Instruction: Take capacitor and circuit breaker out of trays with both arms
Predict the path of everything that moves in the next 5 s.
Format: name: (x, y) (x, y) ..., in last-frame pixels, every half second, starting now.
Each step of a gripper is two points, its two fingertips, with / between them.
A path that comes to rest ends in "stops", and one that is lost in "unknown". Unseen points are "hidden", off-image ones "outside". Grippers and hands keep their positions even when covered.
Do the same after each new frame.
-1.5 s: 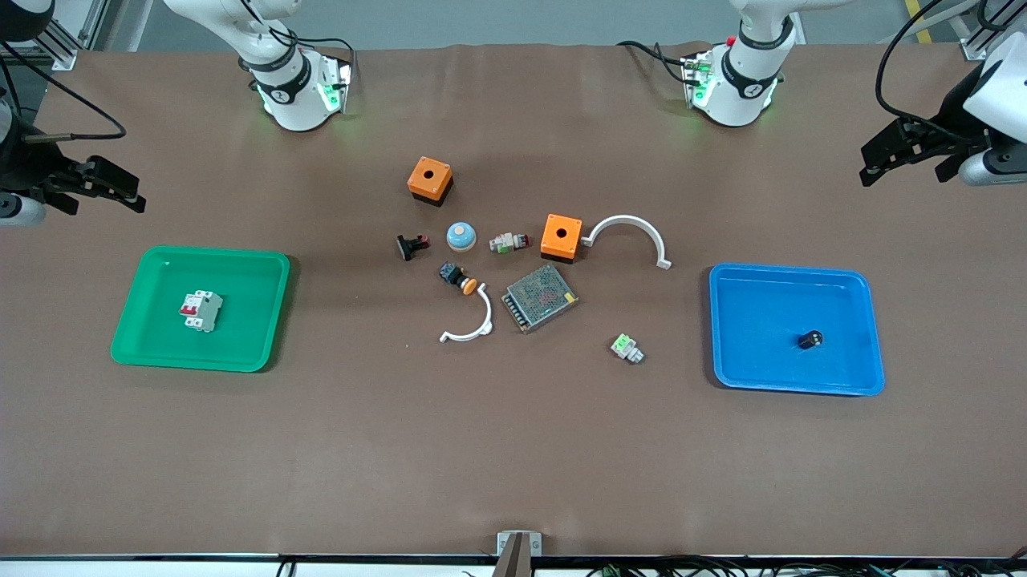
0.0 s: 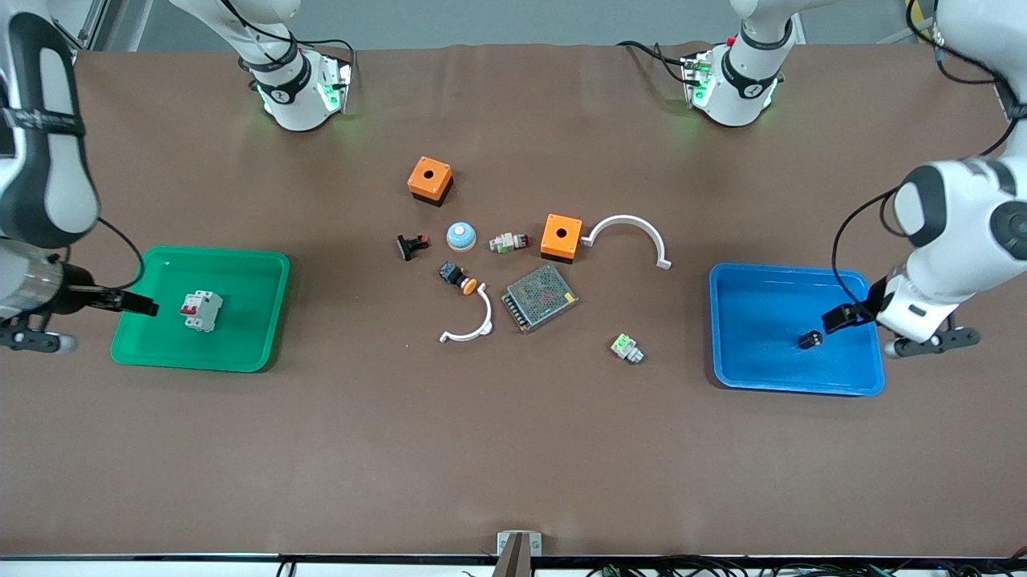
white and red circuit breaker: (201, 309) (203, 308) (205, 307) (207, 306) (308, 309) (387, 314) (407, 313) (414, 310) stops
small black capacitor: (810, 338) (809, 338) (808, 338) (807, 338) (733, 320) (647, 296) (624, 286) stops
robot's left gripper: (828, 331)/(874, 322) (805, 344)/(842, 337) (798, 341)/(824, 336) (800, 344)/(815, 341) (730, 327)/(746, 322) (649, 302)/(663, 297) (622, 288)/(635, 282) (613, 304)/(639, 291) (696, 349)/(736, 328) (817, 322)/(875, 308) (885, 217)/(958, 209)
robot's right gripper: (108, 303)/(154, 311) (166, 309)/(206, 315) (185, 310)/(215, 315) (198, 307)/(215, 309) (314, 309)/(333, 310) (383, 313)/(400, 315) (404, 309)/(421, 312) (400, 313)/(428, 319) (326, 329)/(373, 336) (173, 314)/(225, 315) (112, 291)/(167, 294)

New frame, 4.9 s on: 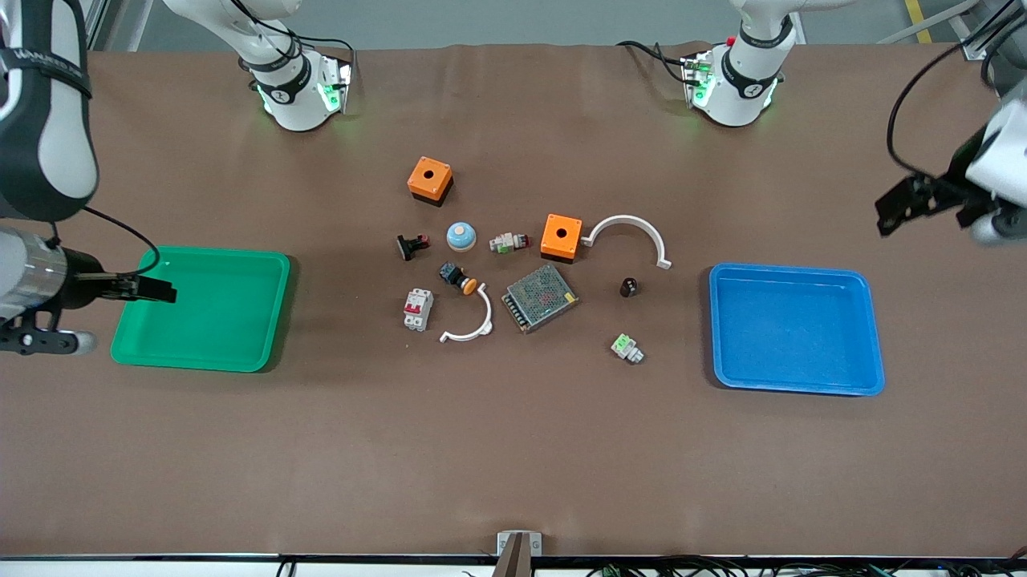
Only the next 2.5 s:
robot's left gripper: (883, 231)/(955, 223) (881, 192)/(953, 185) (871, 192)/(941, 186) (865, 188)/(934, 183) stops
robot's right gripper: (118, 293)/(172, 296) (105, 287)/(162, 289) (113, 276)/(170, 277) (104, 248)/(163, 249) (78, 211)/(139, 213) (85, 200)/(146, 200)

